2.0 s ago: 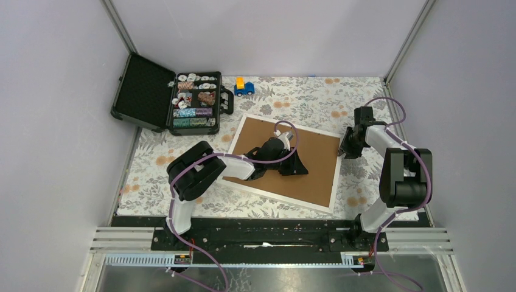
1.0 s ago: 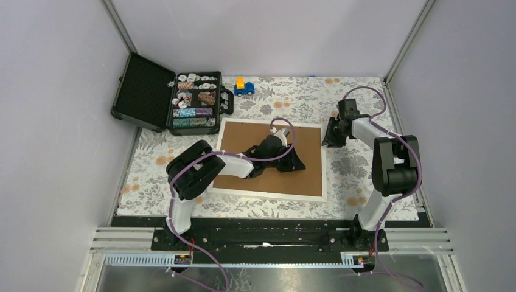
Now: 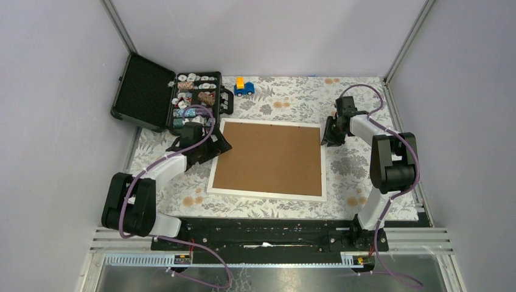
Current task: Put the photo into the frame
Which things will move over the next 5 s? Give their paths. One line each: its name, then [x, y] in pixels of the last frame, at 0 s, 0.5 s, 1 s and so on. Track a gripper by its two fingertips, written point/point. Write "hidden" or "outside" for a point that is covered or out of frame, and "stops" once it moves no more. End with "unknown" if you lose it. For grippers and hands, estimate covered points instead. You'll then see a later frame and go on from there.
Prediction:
robot's right gripper: [321, 144]/[327, 146] [319, 144]/[324, 145] [321, 149]/[328, 151] [327, 169]/[333, 171] [325, 172]/[329, 174] [323, 174]/[328, 176] [321, 174]/[326, 175] [321, 175]/[325, 175] [291, 162]/[298, 161] [329, 140]/[335, 142] [324, 145]/[328, 146]

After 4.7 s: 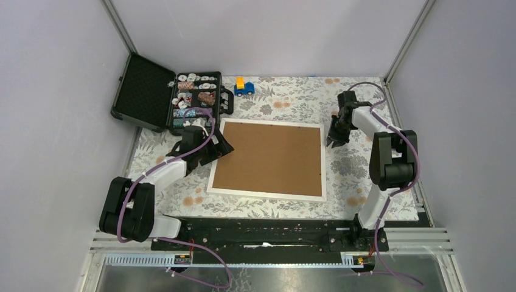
white picture frame with brown backing: [270, 158] [270, 158] [270, 158] [270, 158] [270, 158] [270, 158] [270, 158] [268, 159] [265, 161] [272, 158] [289, 153]
robot's left gripper: [216, 157]/[233, 149] [216, 157]/[233, 149] [216, 157]/[233, 149] [216, 157]/[233, 149] [216, 157]/[233, 149] [216, 157]/[233, 149] [216, 157]/[233, 149] [217, 159]/[233, 151] [215, 163]/[233, 155] [206, 171]/[224, 161] [248, 197]/[268, 196]
robot's right gripper: [328, 145]/[332, 147] [323, 144]/[327, 145] [323, 144]/[326, 146] [323, 144]/[327, 146] [323, 146]/[327, 147] [322, 145]/[325, 146] [319, 146]/[324, 147] [313, 149]/[318, 148] [312, 134]/[323, 137] [309, 162]/[327, 166] [313, 121]/[332, 126]

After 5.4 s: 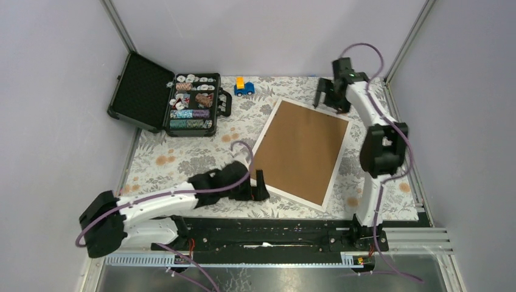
white picture frame with brown backing: [299, 150] [299, 150] [299, 150] [299, 150] [299, 150] [289, 153] stops
robot's left gripper: [248, 194]/[268, 195] [241, 160]/[260, 157] [240, 163]/[259, 161] [241, 163]/[259, 161] [241, 163]/[259, 161] [243, 164]/[261, 162] [245, 159]/[260, 157] [245, 159]/[259, 157] [247, 159]/[261, 158] stops
robot's right gripper: [317, 107]/[338, 113] [358, 136]/[363, 140] [351, 131]/[356, 135] [348, 131]/[352, 134] [347, 131]/[351, 134] [331, 127]/[336, 130] [325, 124]/[330, 126] [312, 124]/[317, 124] [340, 134]/[353, 138] [335, 152]/[342, 155] [331, 151]/[337, 153]

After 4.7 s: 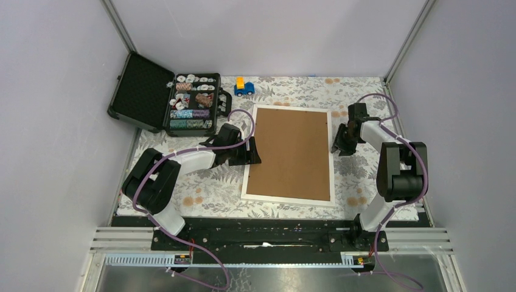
white picture frame with brown backing: [290, 153] [289, 152] [288, 151] [287, 151] [288, 151] [289, 148] [291, 142] [293, 136] stops
robot's left gripper: [246, 163]/[261, 162] [246, 163]/[261, 162] [246, 163]/[261, 162] [244, 164]/[259, 162] [240, 177]/[258, 175] [249, 169]/[267, 165] [239, 165]/[258, 162] [242, 169]/[259, 166] [244, 170]/[262, 167] [246, 172]/[264, 169] [254, 177]/[272, 175]
robot's right gripper: [332, 151]/[339, 154] [330, 150]/[337, 153] [328, 150]/[335, 153] [307, 145]/[316, 144] [330, 147]/[350, 153] [315, 148]/[332, 155] [335, 164]/[347, 168] [336, 176]/[343, 179] [333, 174]/[340, 177] [327, 174]/[335, 175] [306, 161]/[327, 160]

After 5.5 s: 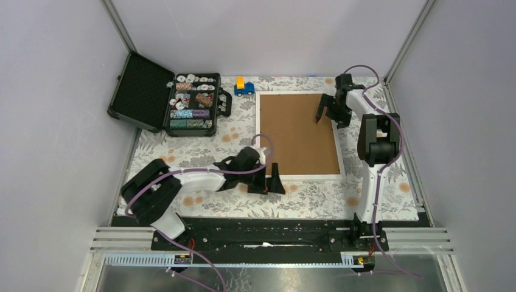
white picture frame with brown backing: [298, 134] [295, 134] [296, 135] [305, 153] [310, 165] [310, 165] [296, 160] [281, 155] stops
robot's left gripper: [267, 192]/[285, 192] [266, 173]/[284, 173] [251, 165]/[270, 161] [311, 207]/[329, 214] [272, 159]/[290, 161] [243, 159]/[263, 158] [231, 164]/[250, 160] [225, 164]/[244, 160] [222, 161]/[242, 156] stops
robot's right gripper: [317, 123]/[335, 128] [316, 122]/[334, 129] [315, 120]/[330, 129] [306, 114]/[321, 122] [276, 109]/[291, 115] [367, 152]/[381, 170] [330, 153]/[344, 166] [342, 146]/[356, 156] [339, 148]/[350, 156] [335, 146]/[346, 153] [333, 144]/[345, 150]

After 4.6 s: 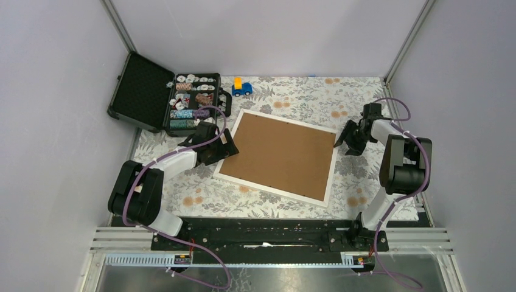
robot's left gripper: [220, 159]/[238, 152] [221, 159]/[239, 153] [221, 159]/[239, 153] [225, 161]/[243, 155] [225, 161]/[244, 155] stops
robot's right gripper: [335, 146]/[346, 153] [331, 141]/[343, 146] [310, 135]/[324, 130] [343, 151]/[357, 155] [337, 161]/[345, 164] [335, 161]/[343, 164] [338, 162]/[347, 165] [336, 163]/[343, 166] [334, 163]/[342, 165] [328, 162]/[336, 162] [318, 146]/[337, 150]

